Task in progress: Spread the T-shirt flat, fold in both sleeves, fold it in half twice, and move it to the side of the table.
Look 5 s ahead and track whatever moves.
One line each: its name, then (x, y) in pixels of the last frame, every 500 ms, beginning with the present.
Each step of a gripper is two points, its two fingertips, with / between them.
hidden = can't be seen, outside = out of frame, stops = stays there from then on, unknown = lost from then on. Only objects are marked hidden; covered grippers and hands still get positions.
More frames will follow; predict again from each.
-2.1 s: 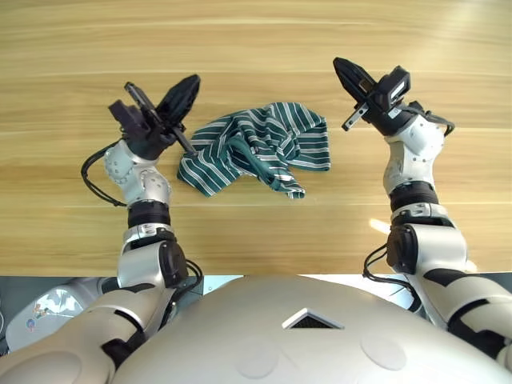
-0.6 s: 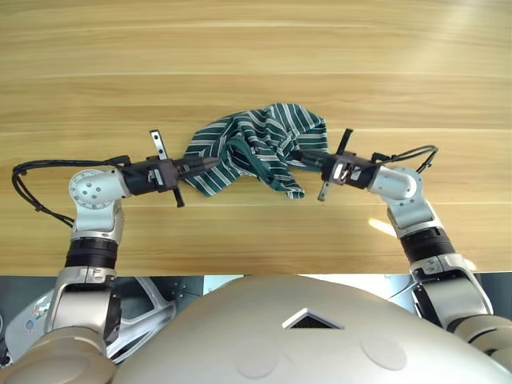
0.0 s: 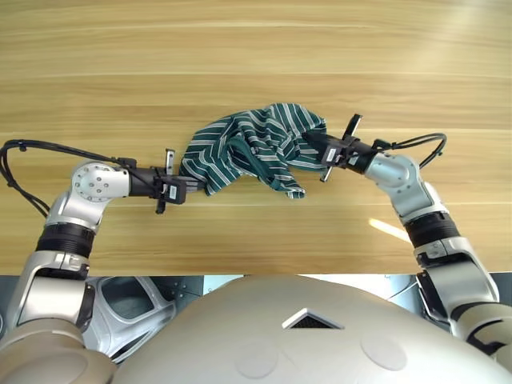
green striped T-shirt: (258, 147) (258, 146) (260, 148) (262, 151) (262, 151) (262, 151) (263, 151) (266, 150) stops
left gripper: (205, 182)/(205, 186) (205, 181)/(205, 185) (193, 172)/(193, 176) (181, 163)/(181, 168) (192, 153)/(196, 170) (203, 143)/(211, 172) (198, 116)/(216, 152) (199, 117)/(213, 153) (196, 117)/(203, 158) (192, 119)/(200, 165) (206, 140)/(209, 184)
right gripper: (303, 133)/(302, 137) (311, 150)/(310, 154) (358, 99)/(356, 102) (404, 48)/(401, 51) (349, 107)/(346, 128) (295, 166)/(291, 204) (288, 152)/(274, 200) (310, 131)/(288, 176) (344, 125)/(323, 171) (336, 123)/(317, 172) (330, 137)/(317, 182)

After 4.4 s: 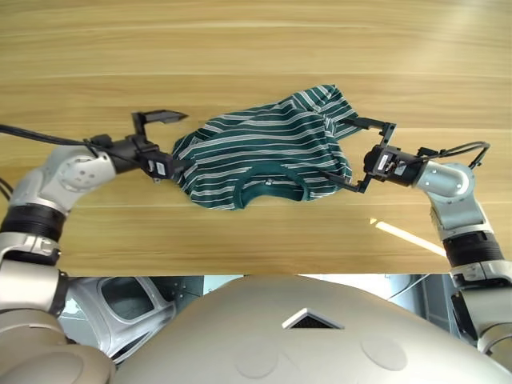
green striped T-shirt: (270, 151) (269, 151) (268, 151) (268, 149) (268, 148) (268, 146) (264, 141) (278, 76) (259, 109) (259, 164) (260, 216)
left gripper: (189, 115)/(198, 162) (203, 136)/(207, 181) (218, 156)/(217, 200) (221, 169)/(219, 203) (217, 177)/(216, 196) (213, 185)/(213, 189) (148, 68)/(146, 78) (160, 0)/(160, 3) (191, 137)/(192, 141) (194, 215)/(194, 219) (166, 192)/(166, 200)
right gripper: (337, 121)/(317, 170) (331, 134)/(317, 180) (325, 147)/(317, 189) (323, 158)/(319, 190) (324, 167)/(321, 185) (324, 176)/(323, 181) (438, 183)/(438, 190) (416, 0)/(416, 0) (366, 109)/(365, 112) (338, 230)/(338, 236) (382, 190)/(382, 197)

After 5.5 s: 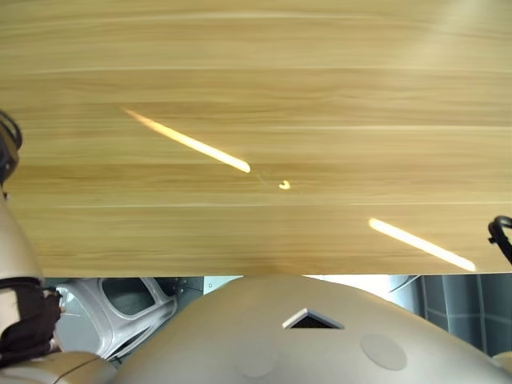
green striped T-shirt: hidden (273, 101) (277, 175) (280, 181) (280, 181) (279, 182) (274, 185) (268, 189) (273, 180) (280, 167) (278, 170)
left gripper: outside (201, 163)/(202, 167) (196, 226)/(198, 238) (191, 198)/(195, 218) (198, 172)/(200, 183) (201, 196)/(201, 199) (201, 210)/(201, 214) (202, 225)/(202, 228) (198, 211)/(198, 214) (194, 190)/(194, 194) (194, 197)/(194, 200)
right gripper: outside (367, 123)/(368, 129) (347, 241)/(347, 252) (368, 160)/(363, 179) (372, 54)/(364, 68) (330, 54)/(328, 58) (308, 82)/(307, 86) (287, 110)/(285, 114) (308, 102)/(307, 106) (341, 86)/(339, 90) (338, 61)/(336, 65)

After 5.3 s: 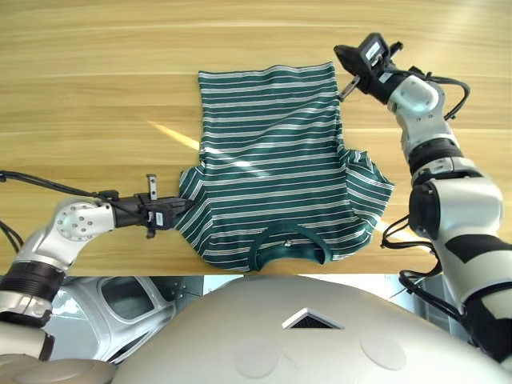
left gripper: (194, 201)/(194, 204) (169, 181)/(170, 186) (157, 201)/(158, 226) (172, 205)/(172, 223) (176, 207)/(175, 213) (166, 205)/(166, 209) (161, 195)/(161, 198) (174, 179)/(174, 184) (196, 179)/(196, 184) (214, 178)/(214, 182) (228, 175)/(228, 179)
right gripper: (336, 46)/(334, 50) (358, 69)/(357, 73) (364, 69)/(362, 73) (365, 70)/(363, 74) (365, 71)/(363, 75) (365, 71)/(363, 75) (364, 76)/(362, 80) (361, 78)/(360, 82) (357, 80)/(356, 84) (351, 82)/(349, 86) (344, 84)/(342, 88)

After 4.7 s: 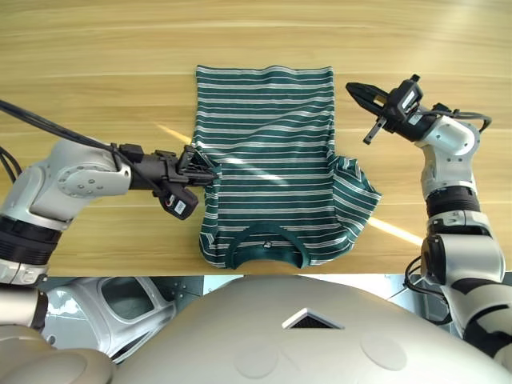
left gripper: (218, 174)/(218, 178) (235, 176)/(234, 180) (249, 175)/(245, 183) (262, 174)/(255, 187) (258, 161)/(253, 184) (227, 131)/(235, 171) (204, 107)/(220, 161) (206, 109)/(222, 163) (209, 111)/(223, 164) (212, 113)/(224, 166) (215, 114)/(225, 166)
right gripper: (347, 83)/(346, 87) (342, 85)/(340, 89) (340, 87)/(338, 91) (339, 89)/(337, 92) (349, 109)/(347, 116) (376, 157)/(372, 173) (396, 196)/(390, 217) (385, 193)/(382, 209) (375, 191)/(374, 201) (367, 191)/(367, 196) (368, 199)/(368, 204)

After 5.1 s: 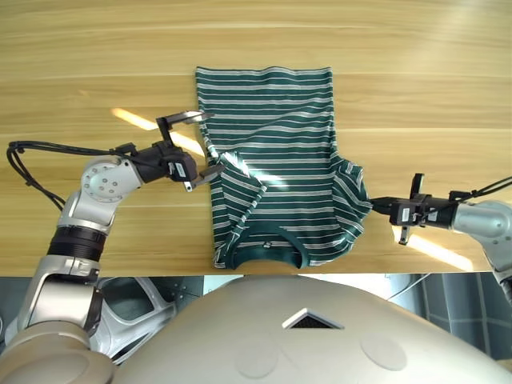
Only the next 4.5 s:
left gripper: (215, 114)/(226, 166) (218, 118)/(229, 168) (221, 119)/(233, 168) (224, 120)/(237, 169) (226, 120)/(239, 170) (229, 118)/(241, 168) (229, 118)/(241, 168) (228, 119)/(240, 169) stops
right gripper: (368, 201)/(368, 206) (364, 168)/(364, 173) (335, 171)/(335, 176) (315, 176)/(316, 181) (302, 181)/(304, 191) (333, 138)/(328, 173) (350, 152)/(345, 200) (347, 177)/(345, 225) (350, 174)/(345, 223) (354, 170)/(346, 220)

